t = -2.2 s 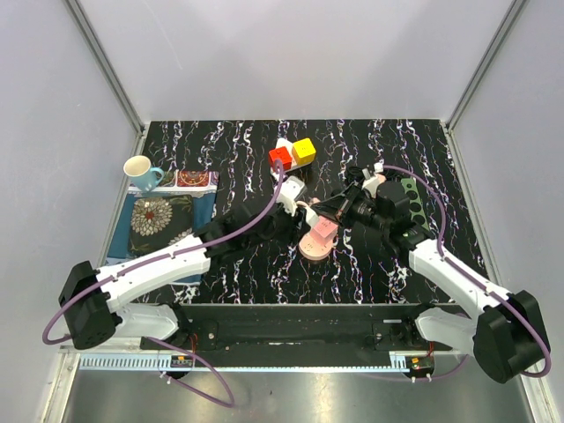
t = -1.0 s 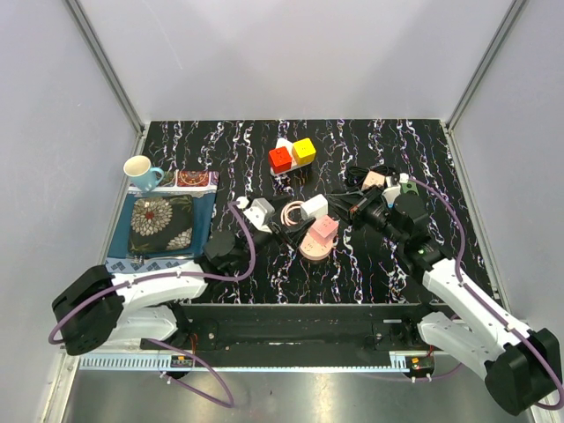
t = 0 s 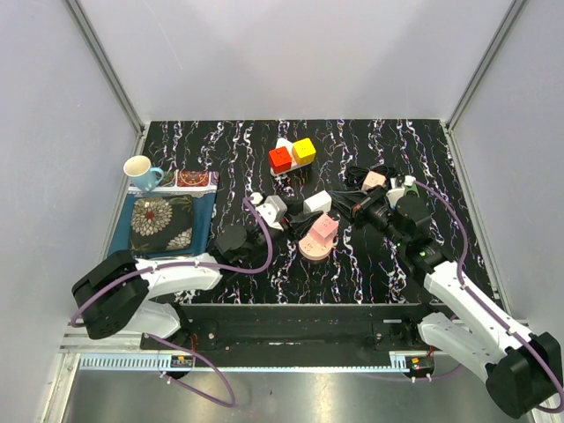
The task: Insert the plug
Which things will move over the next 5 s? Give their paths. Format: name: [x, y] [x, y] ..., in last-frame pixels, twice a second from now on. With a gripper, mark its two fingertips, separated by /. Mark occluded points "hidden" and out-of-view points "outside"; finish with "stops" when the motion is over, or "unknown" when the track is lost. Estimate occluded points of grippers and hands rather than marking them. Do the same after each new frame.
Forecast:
white cube plug: [317, 204] [308, 206] [288, 217] [280, 234] [283, 241] [289, 244] [291, 245] stops
robot's left gripper: [315, 202]/[322, 209] [306, 204]/[312, 212] [279, 215]/[287, 220] [274, 231]/[281, 236] [277, 236]/[283, 241] [288, 237]/[294, 244] [287, 242]/[292, 250] [289, 242]/[294, 249] [291, 241]/[296, 248] stops
robot's right gripper: [328, 194]/[328, 194] [327, 187]/[331, 205] [322, 192]/[343, 198] [315, 221]/[338, 220] [306, 227]/[330, 225] [349, 216]/[378, 220] [357, 219]/[387, 223] stops

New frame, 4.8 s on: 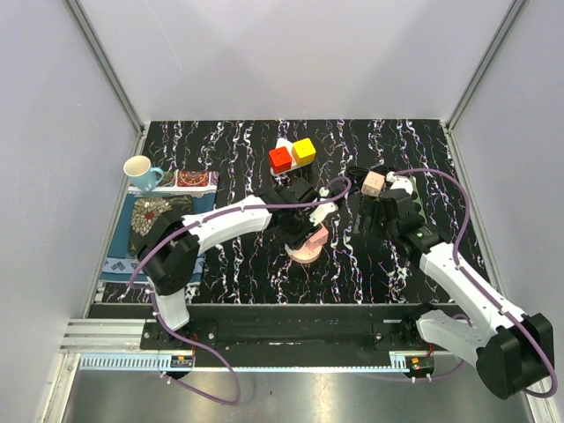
white cube plug: [295, 244] [295, 244] [295, 244] [295, 244] [288, 238] [269, 221] [248, 203] stops
round pink power strip: [305, 249] [305, 249] [305, 249] [305, 249] [298, 243] [280, 227] [260, 207] stops
pink cube adapter: [314, 233] [314, 233] [314, 233] [314, 233] [305, 226] [286, 209] [265, 189] stops
coiled pink cord: hidden hidden [297, 216] [297, 216] [291, 210] [272, 195] [249, 179] stops
green power strip: [416, 215] [416, 215] [416, 215] [416, 215] [416, 215] [416, 215] [416, 215] [416, 215] [416, 215] [408, 221] [386, 238]
blue plug adapter: hidden hidden hidden [389, 207] [389, 207] [389, 207] hidden [389, 207] [389, 207] [386, 207] [374, 208]
robot's left gripper: [295, 241]/[299, 248] [295, 243]/[300, 250] [282, 247]/[293, 261] [254, 213]/[279, 229] [204, 208]/[236, 216] [189, 209]/[222, 214] [187, 208]/[220, 213] [190, 208]/[222, 214] stops
robot's right gripper: [356, 222]/[386, 226] [352, 223]/[381, 226] [343, 225]/[371, 225] [330, 235]/[355, 231] [312, 257]/[331, 251] [272, 217]/[289, 210] [307, 185]/[332, 182] [408, 184]/[433, 200] [408, 205]/[430, 222] [406, 221]/[425, 233] [388, 244]/[399, 252]

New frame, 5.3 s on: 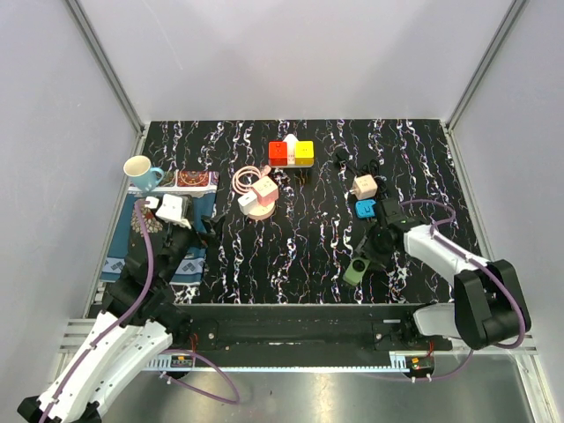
green power strip: [370, 250] [347, 245] [341, 243] stops
beige cube plug: [365, 187] [347, 180] [344, 179] [344, 180] [344, 180] [332, 184] [314, 196] [295, 211] [286, 218] stops
blue plug adapter: [366, 209] [350, 202] [346, 200] [345, 200] [345, 200] [345, 203] hidden hidden hidden hidden [345, 204]
robot's left gripper: [192, 206]/[224, 214] [192, 206]/[224, 214] [195, 207]/[226, 214] [197, 208]/[228, 215] [201, 209]/[231, 217] [210, 213]/[240, 220] [228, 210]/[254, 217] [264, 211]/[282, 217] [279, 217]/[292, 219] [280, 219]/[293, 219] [284, 224]/[292, 222]
robot's right gripper: [354, 257]/[366, 265] [323, 254]/[341, 263] [319, 204]/[346, 207] [337, 181]/[361, 179] [335, 179]/[352, 177] [331, 185]/[346, 181] [297, 211]/[309, 198] [289, 223]/[299, 206] [289, 230]/[298, 211] stops

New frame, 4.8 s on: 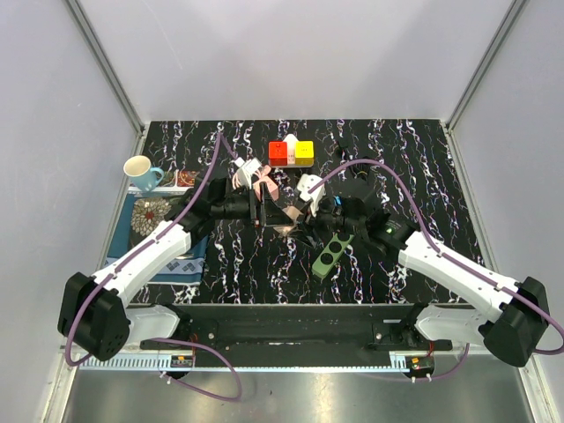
beige cube plug: [287, 220] [286, 220] [270, 216] [271, 217] [278, 210] [280, 208] [286, 205] [340, 186] [379, 195] [379, 199] [352, 210]
robot's left gripper: [283, 223]/[293, 221] [282, 224]/[291, 223] [254, 215]/[267, 225] [259, 212]/[273, 228] [269, 204]/[283, 222] [273, 200]/[287, 217] [276, 202]/[290, 219] [286, 215]/[305, 241] [319, 239]/[335, 263] [312, 256]/[325, 273] [274, 236]/[292, 247]
robot's right gripper: [289, 231]/[297, 213] [287, 231]/[297, 214] [279, 217]/[300, 202] [281, 199]/[302, 199] [277, 206]/[297, 205] [277, 209]/[292, 206] [282, 208]/[292, 205] [339, 185]/[354, 187] [374, 194]/[392, 198] [376, 197]/[396, 200] [349, 211]/[364, 208]

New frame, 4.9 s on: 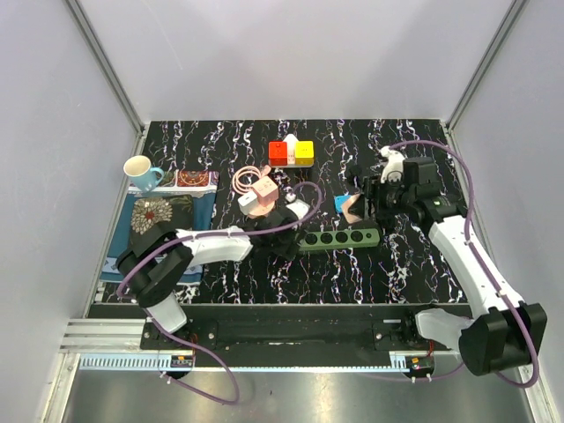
beige cube plug: [354, 208] [331, 222] [318, 229] [314, 232] stops
robot's left gripper: [277, 237]/[295, 249] [251, 212]/[277, 222] [204, 206]/[237, 215] [191, 209]/[225, 218] stops
robot's right gripper: [350, 210]/[366, 207] [327, 224]/[340, 214] [317, 233]/[324, 218] [313, 238]/[316, 221] [314, 240]/[316, 224] [314, 238]/[316, 221] [312, 237]/[315, 220] [312, 238]/[314, 221] stops

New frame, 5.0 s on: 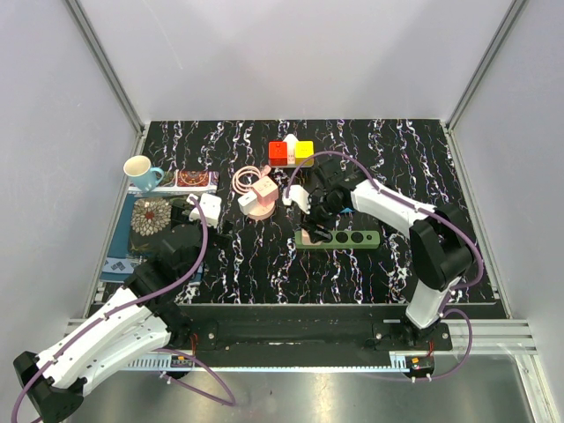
blue plug adapter: [345, 204] [345, 204] [345, 204] [345, 204] [345, 204] [345, 204] [347, 196] [337, 198] [322, 206] stops
robot's left gripper: [192, 210]/[225, 220] [193, 210]/[225, 220] [193, 210]/[226, 220] [193, 210]/[226, 220] [194, 211]/[227, 221] [196, 211]/[228, 222] [205, 213]/[236, 225] [247, 205]/[274, 216] [289, 202]/[309, 211] [305, 204]/[315, 208] [312, 207]/[315, 209]
robot's right gripper: [314, 241]/[316, 225] [317, 245]/[320, 221] [322, 209]/[343, 190] [329, 193]/[357, 189] [334, 196]/[358, 195] [333, 200]/[355, 199] [337, 195]/[355, 194] [323, 179]/[343, 180] [314, 192]/[332, 197] [313, 192]/[331, 198] [312, 193]/[337, 201]

